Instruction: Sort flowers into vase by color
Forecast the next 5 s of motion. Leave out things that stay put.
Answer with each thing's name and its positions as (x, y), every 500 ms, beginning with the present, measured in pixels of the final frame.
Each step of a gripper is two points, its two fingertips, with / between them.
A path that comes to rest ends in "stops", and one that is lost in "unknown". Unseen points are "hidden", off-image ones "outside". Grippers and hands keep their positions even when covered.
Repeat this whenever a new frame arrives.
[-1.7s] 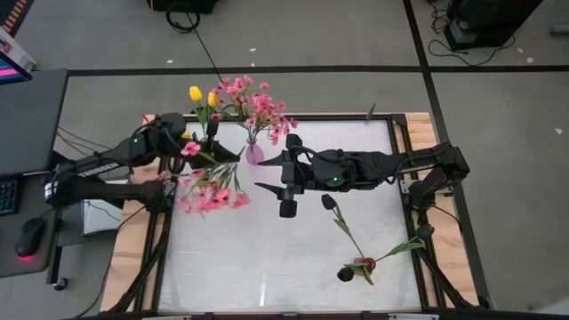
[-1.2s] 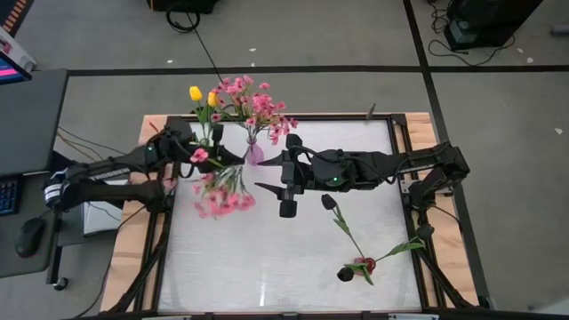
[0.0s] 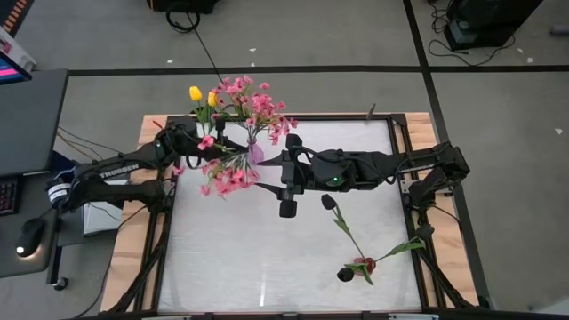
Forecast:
pink blossom bunch: (223, 167) (224, 166) (225, 163) (224, 159) (225, 154) (227, 152) (228, 149) (231, 147) (231, 147) (230, 145) (224, 136)
robot's left gripper: (249, 150)/(249, 150) (249, 150)/(249, 150) (249, 149)/(249, 149) (248, 146)/(248, 147) (252, 146)/(252, 146) (252, 146)/(252, 146) (251, 143)/(251, 144) (251, 140)/(251, 140) (251, 139)/(251, 140) (251, 137)/(251, 141) (249, 133)/(250, 137)

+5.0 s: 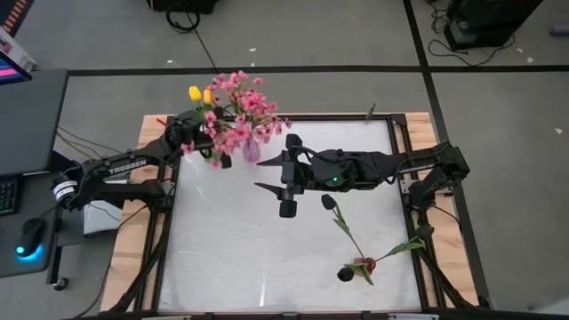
pink blossom bunch: (224, 136) (223, 129) (222, 122) (221, 117) (222, 117) (223, 117) (224, 117) (224, 116) stops
robot's left gripper: (249, 133)/(250, 137) (248, 130)/(249, 134) (246, 128)/(248, 133) (245, 127)/(247, 132) (246, 129)/(246, 130) (245, 132)/(246, 133) (244, 135)/(245, 136) (242, 135)/(243, 136) (240, 129)/(242, 135) (239, 128)/(242, 134) (236, 125)/(240, 134)

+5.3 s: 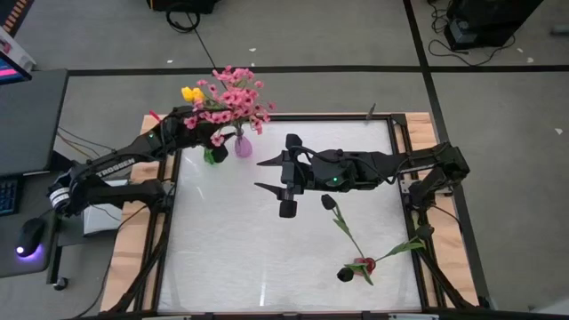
robot's left gripper: (232, 123)/(236, 132) (223, 121)/(228, 130) (215, 120)/(220, 129) (208, 121)/(214, 130) (199, 121)/(205, 130) (195, 133)/(198, 143) (186, 154)/(185, 167) (187, 155)/(184, 168) (202, 166)/(198, 177) (218, 172)/(216, 182) (224, 178)/(223, 187)

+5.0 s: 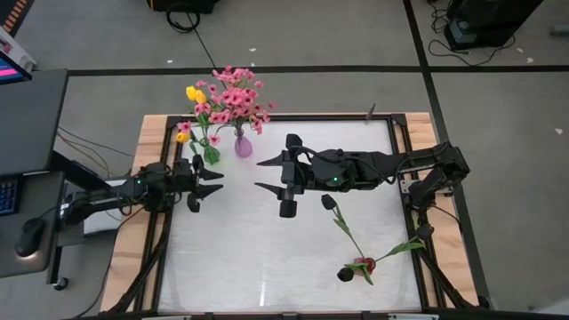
robot's right gripper: (256, 184)/(258, 165) (256, 184)/(258, 165) (256, 184)/(258, 165) (254, 180)/(256, 161) (263, 162)/(259, 144) (301, 161)/(296, 142) (364, 170)/(356, 152) (378, 174)/(373, 160) (371, 186)/(367, 175) (364, 194)/(360, 184) (358, 199)/(355, 189)

